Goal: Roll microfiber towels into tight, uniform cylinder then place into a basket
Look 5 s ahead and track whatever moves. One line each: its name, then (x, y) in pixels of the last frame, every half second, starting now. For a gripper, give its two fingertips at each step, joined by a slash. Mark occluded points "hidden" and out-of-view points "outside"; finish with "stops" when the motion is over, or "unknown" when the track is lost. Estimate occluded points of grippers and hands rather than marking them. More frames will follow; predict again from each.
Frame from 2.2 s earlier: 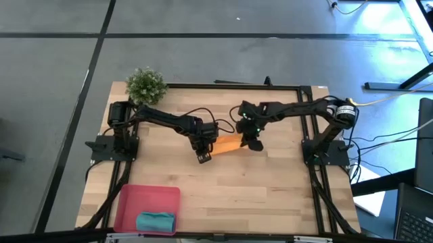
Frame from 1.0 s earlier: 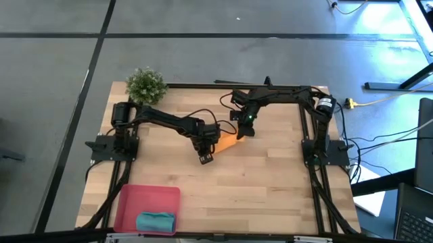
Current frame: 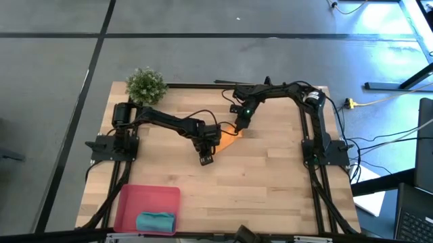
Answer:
robot's left gripper: (207, 158)/(207, 158) (208, 156)/(208, 156) (209, 149)/(209, 149) (204, 142)/(204, 142) stops
robot's right gripper: (236, 132)/(236, 132) (236, 132)/(236, 132) (237, 132)/(237, 132) (237, 132)/(237, 132) (235, 133)/(236, 131) (234, 126)/(235, 125) (236, 119)/(236, 116) (237, 129)/(235, 124) (232, 130)/(233, 125) stops

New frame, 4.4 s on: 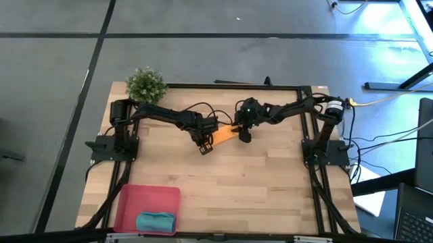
robot's left gripper: (204, 144)/(204, 144) (204, 144)/(204, 144) (203, 144)/(203, 144) (202, 143)/(204, 145) (197, 133)/(202, 142) (204, 128)/(210, 142) (216, 127)/(218, 142) (216, 127)/(219, 142) (216, 129)/(218, 143) (215, 129)/(218, 143) (216, 135)/(217, 140)

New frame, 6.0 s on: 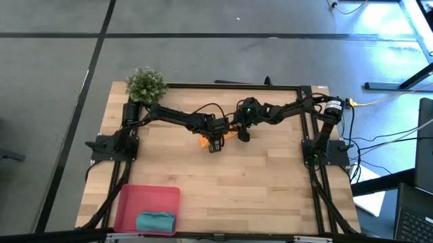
orange microfiber towel: (219, 136) (219, 136) (214, 134) (203, 136) (185, 152) (166, 180) (159, 196) (154, 203) stops
robot's left gripper: (216, 137)/(216, 137) (216, 137)/(217, 137) (211, 135)/(211, 136) (204, 134)/(205, 134) (185, 150)/(185, 151) (167, 180)/(167, 181) (155, 198)/(155, 199) (151, 207)/(151, 207) (152, 205)/(152, 205) stops
robot's right gripper: (229, 130)/(229, 125) (230, 131)/(230, 123) (234, 129)/(234, 119) (246, 127)/(245, 117) (248, 135)/(246, 123) (248, 138)/(244, 126) (247, 138)/(243, 127) (247, 139)/(243, 128) (251, 145)/(244, 134) stops

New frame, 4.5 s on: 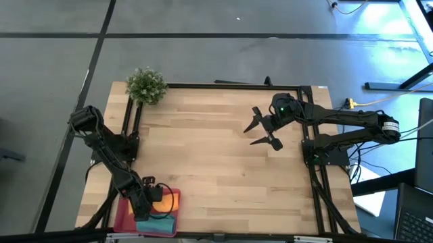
robot's left gripper: (153, 205)/(153, 205) (154, 204)/(153, 205) (156, 203)/(156, 204) (155, 201)/(155, 206) (156, 200)/(155, 212) (156, 201)/(155, 216) (155, 200)/(154, 215) (161, 183)/(163, 199) (173, 147)/(177, 162) (176, 131)/(181, 146) (175, 107)/(179, 114)
robot's right gripper: (250, 144)/(244, 133) (250, 144)/(244, 133) (250, 144)/(244, 133) (250, 144)/(244, 133) (250, 144)/(244, 133) (250, 144)/(244, 133) (250, 144)/(244, 133) (250, 144)/(244, 133) (250, 144)/(244, 133) (249, 143)/(243, 132) (255, 110)/(255, 109)

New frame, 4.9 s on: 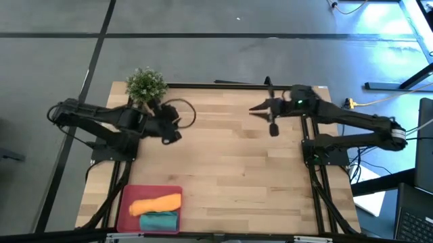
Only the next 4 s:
robot's left gripper: (176, 111)/(181, 119) (177, 103)/(177, 104) (177, 111)/(177, 112) (174, 119)/(174, 119) (174, 126)/(174, 126) (174, 129)/(174, 129) stops
robot's right gripper: (248, 115)/(248, 111) (277, 111)/(277, 111) (272, 124)/(272, 124) (267, 130)/(267, 129) (266, 134)/(266, 134) stops

